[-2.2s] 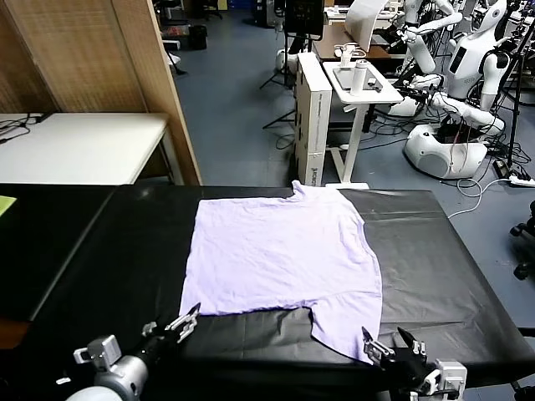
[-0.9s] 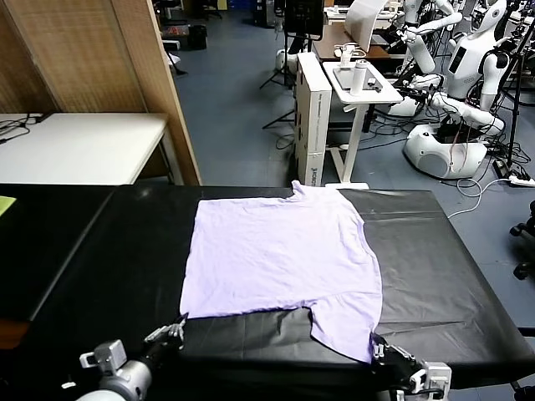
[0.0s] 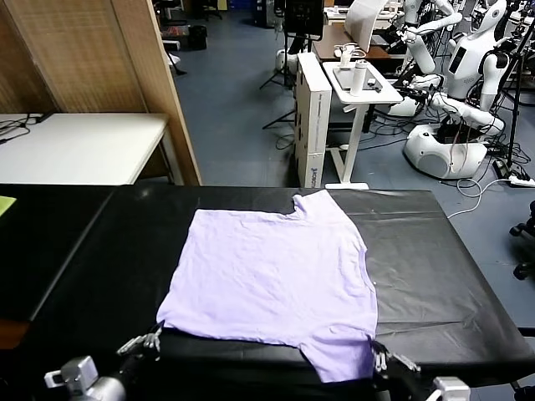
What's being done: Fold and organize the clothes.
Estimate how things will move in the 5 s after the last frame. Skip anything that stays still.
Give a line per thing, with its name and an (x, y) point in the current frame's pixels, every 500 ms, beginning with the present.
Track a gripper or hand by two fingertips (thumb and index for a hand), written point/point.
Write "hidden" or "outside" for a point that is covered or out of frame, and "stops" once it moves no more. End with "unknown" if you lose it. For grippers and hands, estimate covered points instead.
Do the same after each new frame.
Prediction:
lavender T-shirt: (277, 282) (279, 260) (277, 254) (276, 252) (276, 252) (275, 252) (275, 254) (271, 266) (266, 281) (264, 287) (264, 287)
robot's left gripper: (167, 321)/(170, 320) (171, 282)/(173, 281) (177, 271)/(179, 270) (173, 267)/(177, 267) (161, 267)/(190, 261) (159, 278)/(189, 272) (173, 283)/(178, 282) (168, 291)/(171, 291) (154, 319)/(163, 318) (135, 339)/(171, 336) (138, 297)/(173, 293)
robot's right gripper: (361, 315)/(358, 315) (364, 275)/(361, 274) (353, 253)/(350, 252) (353, 251)/(346, 251) (373, 257)/(341, 261) (372, 283)/(339, 290) (357, 293)/(354, 294) (362, 315)/(359, 315) (373, 332)/(350, 338) (381, 318)/(344, 327) (385, 253)/(352, 258)

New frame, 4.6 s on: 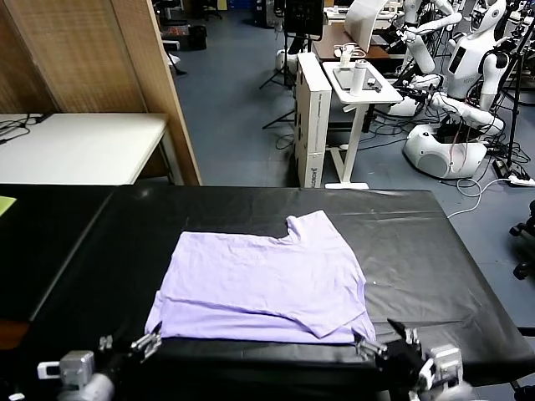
lavender T-shirt: (264, 287) (264, 287) (264, 287) (264, 287) (264, 287) (264, 287) (264, 286) (263, 285) (262, 286) (262, 296) (261, 302)
human hand: outside outside (527, 175)/(521, 180) (520, 175)/(512, 180) (520, 179)/(512, 185) (520, 179)/(511, 185) outside outside outside outside outside
robot's left gripper: (132, 337)/(169, 334) (143, 288)/(177, 284) (163, 248)/(191, 243) (177, 226)/(204, 224) (177, 229)/(200, 227) (186, 231)/(192, 230) (189, 230)/(191, 230) (188, 226)/(190, 226) (174, 230)/(177, 229) (166, 239)/(169, 239) (166, 262)/(169, 261)
robot's right gripper: (380, 307)/(344, 316) (384, 241)/(352, 245) (367, 221)/(339, 224) (352, 221)/(325, 223) (340, 222)/(323, 223) (330, 226)/(327, 226) (329, 227)/(327, 227) (333, 213)/(330, 213) (343, 219)/(341, 220) (346, 251)/(344, 252) (347, 280)/(344, 281)

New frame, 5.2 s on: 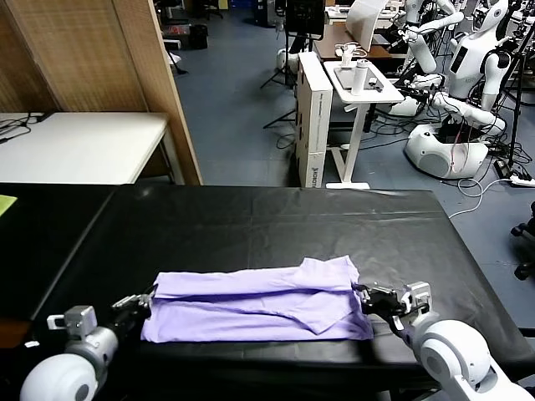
robot's left gripper: (162, 275)/(165, 275) (152, 285)/(164, 284) (140, 302)/(172, 298) (126, 301)/(160, 296) (143, 276)/(165, 272) (162, 278)/(165, 278) (162, 278)/(177, 275) (159, 266)/(188, 261) (149, 265)/(178, 261) (141, 276)/(164, 268) (142, 284)/(165, 282)
robot's right gripper: (350, 283)/(347, 284) (357, 289)/(343, 293) (367, 285)/(336, 294) (370, 262)/(340, 266) (351, 253)/(339, 254) (344, 258)/(341, 258) (357, 254)/(336, 254) (366, 244)/(336, 245) (380, 246)/(349, 249) stops

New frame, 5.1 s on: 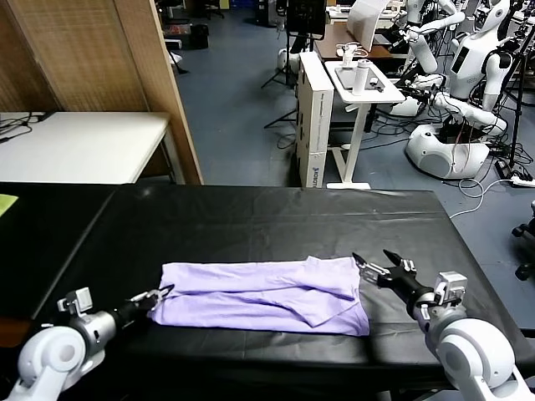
lavender T-shirt: (261, 296) (209, 292) (207, 291) (229, 290) (237, 289) stops
robot's left gripper: (131, 282)/(148, 282) (120, 272)/(125, 272) (199, 273)/(202, 272) (238, 268)/(241, 268) (255, 273)/(258, 272) (262, 278)/(266, 278) (237, 267)/(247, 265) (207, 273)/(236, 268) stops
robot's right gripper: (381, 249)/(350, 251) (378, 249)/(346, 250) (379, 256)/(347, 257) (377, 262)/(345, 263) (377, 263)/(345, 264) (373, 263)/(341, 264) (351, 263)/(321, 270) (288, 276)/(263, 302) (256, 282)/(237, 317) (248, 292)/(233, 327) (259, 298)/(254, 307)

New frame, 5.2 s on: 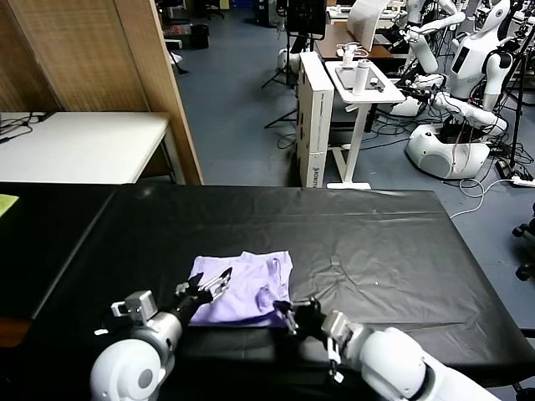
lavender T-shirt: (239, 291) (241, 291) (241, 292) (241, 292) (241, 292) (233, 290) (195, 285) (157, 279) (124, 267) (183, 267) (217, 280)
robot's left gripper: (205, 276)/(234, 272) (200, 276)/(229, 272) (190, 272)/(214, 263) (188, 284)/(209, 272) (190, 292)/(210, 279) (193, 293)/(212, 279) (176, 273)/(179, 272) (104, 254)/(108, 254) (110, 242)/(115, 242) (228, 267)/(231, 267) (251, 269)/(256, 268)
robot's right gripper: (276, 303)/(274, 306) (303, 293)/(287, 307) (320, 278)/(290, 293) (326, 275)/(295, 289) (326, 277)/(295, 290) (325, 276)/(294, 290) (334, 272)/(303, 284) (335, 273)/(304, 283) (333, 277)/(302, 287) (335, 280)/(303, 290) (321, 279)/(291, 285)

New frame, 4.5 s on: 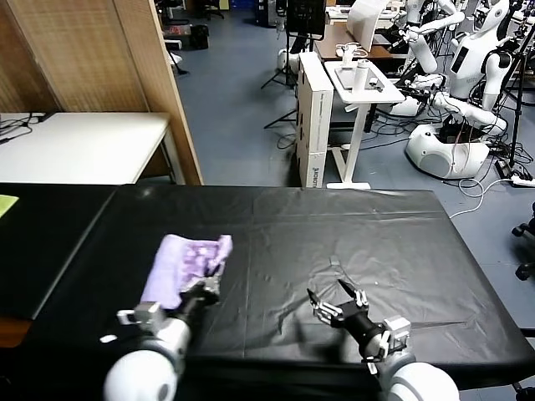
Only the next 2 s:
lavender T-shirt: (183, 267) (217, 280) (230, 280) (244, 281) (252, 281)
robot's left gripper: (228, 267)/(231, 267) (251, 269)/(256, 268) (218, 266)/(248, 264) (206, 265)/(237, 263) (202, 266)/(233, 264)
robot's right gripper: (335, 280)/(303, 290) (321, 279)/(291, 285) (287, 280)/(259, 284) (269, 291)/(257, 293) (300, 271)/(297, 272)

